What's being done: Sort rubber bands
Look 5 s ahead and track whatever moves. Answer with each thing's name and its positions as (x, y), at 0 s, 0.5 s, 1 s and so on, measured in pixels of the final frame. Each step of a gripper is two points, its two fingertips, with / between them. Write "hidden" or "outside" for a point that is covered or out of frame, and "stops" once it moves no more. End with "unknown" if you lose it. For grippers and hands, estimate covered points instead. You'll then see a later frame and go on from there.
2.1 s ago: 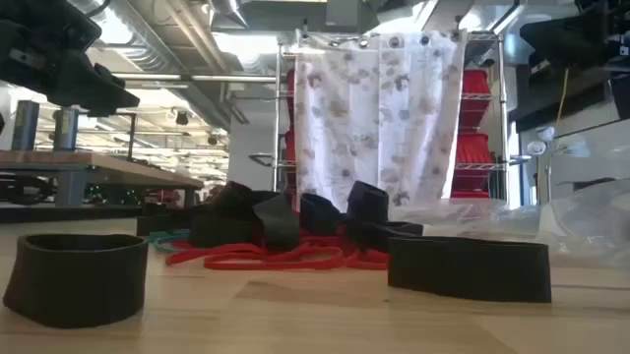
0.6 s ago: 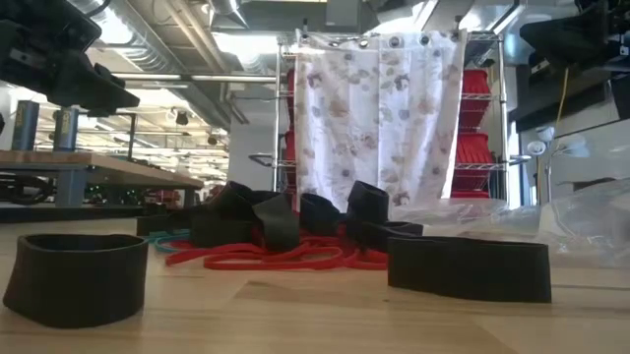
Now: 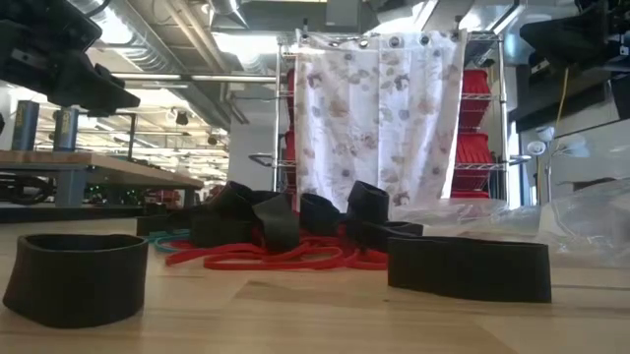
clear plastic bag: (455, 215) (455, 215) (455, 215) (455, 215) (455, 215) (455, 215) (438, 191) (408, 145) (406, 118) (396, 116) (397, 117)
robot's left gripper: (138, 105)/(138, 105) (160, 54)/(160, 54) (183, 21)/(183, 21) (258, 54)/(258, 54) (297, 95)/(297, 95) (311, 115)/(311, 115) (316, 116)/(316, 116) (351, 45)/(351, 45) (354, 51)/(358, 44) (372, 73)/(379, 65) (374, 62)/(378, 57)
robot's right gripper: (522, 32)/(522, 32) (521, 8)/(520, 8) (495, 34)/(495, 35) (461, 120)/(461, 120) (469, 166)/(456, 167) (473, 228)/(454, 216) (436, 217)/(435, 216) (419, 110)/(419, 110) (416, 80)/(416, 80) (405, 79)/(405, 79) (405, 81)/(405, 81)

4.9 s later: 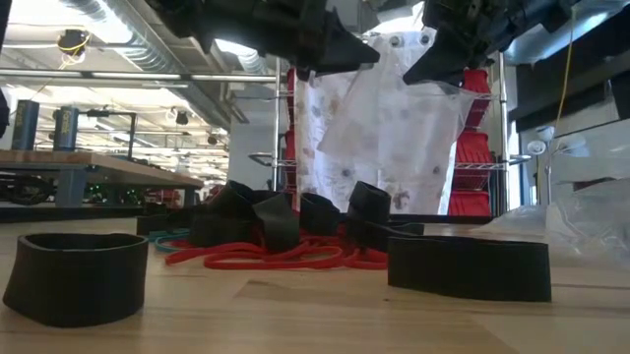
clear plastic bag: (397, 117) (396, 117) (395, 115) (393, 121) (397, 119) (406, 113) (418, 108) (426, 106) (405, 112) (404, 112) (416, 111)
robot's left gripper: (374, 63)/(378, 58) (374, 66)/(375, 64) (374, 65)/(375, 64) (374, 65)/(375, 64) (373, 68)/(374, 67) (367, 85)/(368, 83) (358, 104)/(359, 103) (346, 82)/(351, 73) (354, 85)/(361, 74) (357, 82)/(362, 73) (360, 80)/(365, 72)
robot's right gripper: (405, 81)/(405, 81) (405, 81)/(405, 81) (407, 41)/(404, 49) (380, 51)/(378, 58) (372, 58)/(372, 58) (391, 40)/(391, 40) (403, 30)/(403, 30) (405, 34)/(405, 34) (386, 42)/(386, 42) (387, 38)/(387, 38) (382, 34)/(382, 34)

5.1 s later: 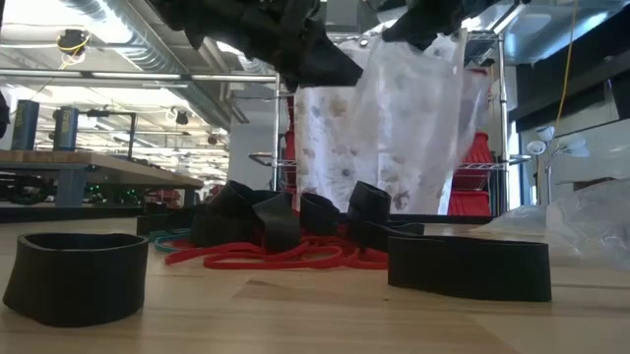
clear plastic bag: (418, 111) (404, 108) (400, 106) (400, 103) (401, 100) (400, 102) (396, 101) (395, 100) (390, 95) (383, 95) (372, 107)
robot's left gripper: (356, 80)/(361, 72) (354, 74)/(359, 67) (359, 67)/(363, 58) (358, 70)/(362, 60) (356, 73)/(360, 63) (355, 80)/(361, 71) (348, 68)/(351, 58) (350, 73)/(354, 63) (350, 73)/(354, 64) (365, 72)/(371, 62) (347, 109)/(347, 109)
robot's right gripper: (384, 37)/(384, 37) (384, 36)/(384, 36) (382, 33)/(382, 33) (383, 34)/(383, 34) (381, 33)/(381, 33) (381, 28)/(381, 28) (383, 30)/(383, 30) (382, 29)/(382, 29) (381, 27)/(381, 27) (374, 20)/(374, 20) (373, 32)/(372, 34)

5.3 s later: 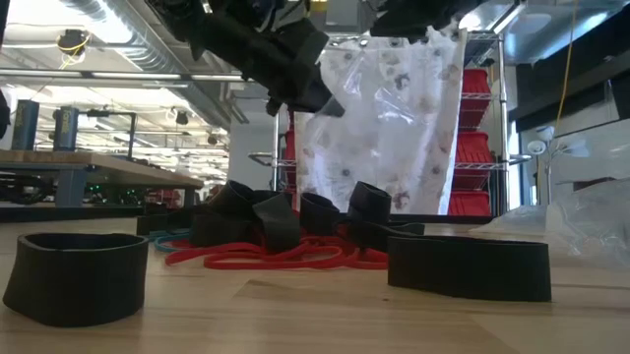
clear plastic bag: (366, 115) (360, 136) (354, 139) (347, 141) (340, 148) (334, 156) (333, 166) (333, 176) (333, 184) (334, 182) (335, 178)
robot's left gripper: (342, 113)/(342, 113) (352, 109)/(352, 109) (345, 116)/(345, 116) (345, 112)/(345, 112) (349, 105)/(349, 105) (333, 110)/(333, 110) (334, 99)/(334, 99) (327, 114)/(327, 114) (325, 146)/(325, 146) (327, 143)/(327, 143) (330, 141)/(330, 141)
robot's right gripper: (374, 25)/(370, 32) (354, 82)/(347, 77) (340, 50)/(333, 42) (354, 94)/(345, 86) (356, 112)/(348, 104) (367, 130)/(367, 130) (363, 127)/(363, 127) (350, 166)/(350, 166) (346, 204)/(346, 204) (349, 158)/(348, 157) (364, 90)/(363, 91)

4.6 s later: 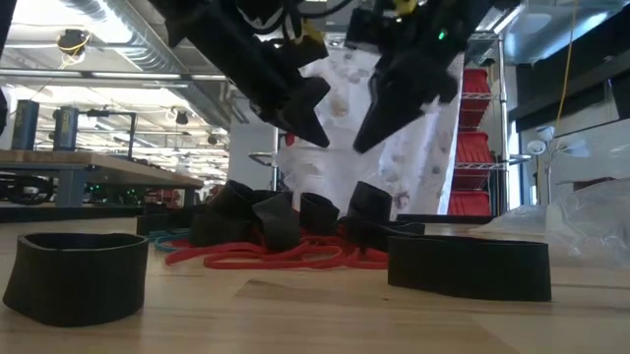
clear plastic bag: (335, 182) (335, 177) (337, 177) (338, 171) (338, 170) (337, 170) (337, 171) (336, 171) (333, 168) (330, 165) (328, 165)
robot's left gripper: (327, 144)/(327, 144) (331, 140)/(331, 140) (333, 138)/(333, 138) (300, 107)/(304, 105) (243, 171)/(242, 172) (240, 208)/(239, 216) (245, 206)/(245, 207) (243, 223)/(245, 227) (273, 149)/(273, 149) (335, 76)/(335, 76) (328, 128)/(328, 128)
robot's right gripper: (359, 148)/(358, 146) (355, 98)/(356, 98) (352, 138)/(353, 137) (354, 140)/(354, 140) (353, 139)/(353, 139) (350, 140)/(350, 140) (350, 140)/(350, 140) (351, 141)/(351, 141) (352, 142)/(352, 142) (339, 133)/(340, 133) (339, 133)/(339, 133)

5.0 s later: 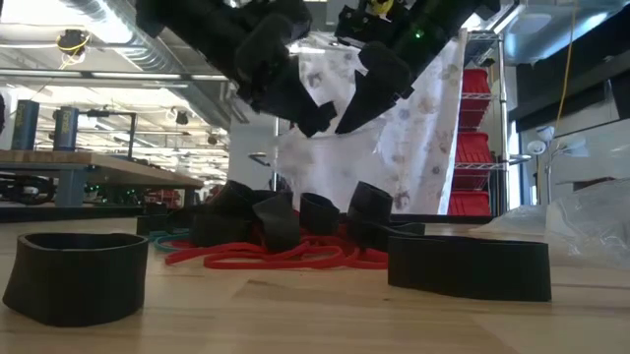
clear plastic bag: (328, 165) (335, 151) (352, 124) (358, 103) (353, 117) (343, 120) (335, 101) (343, 95) (351, 88) (354, 95) (342, 103)
wide black rubber band: (317, 119) (317, 134) (316, 135) (322, 110) (318, 93) (316, 68) (321, 36) (322, 57) (323, 78) (320, 92) (315, 80)
robot's left gripper: (328, 128)/(328, 128) (322, 142)/(322, 142) (321, 143)/(321, 143) (339, 109)/(339, 109) (325, 104)/(325, 104) (340, 50)/(340, 50) (336, 48)/(336, 48) (325, 85)/(325, 85) (331, 94)/(331, 94) (329, 105)/(337, 91) (303, 70)/(309, 49)
robot's right gripper: (339, 133)/(339, 133) (328, 122)/(328, 122) (332, 115)/(332, 115) (321, 88)/(321, 88) (345, 103)/(345, 103) (325, 102)/(325, 102) (331, 64)/(331, 65) (333, 60)/(333, 61) (330, 54)/(330, 54) (335, 66)/(335, 66) (334, 72)/(334, 72)

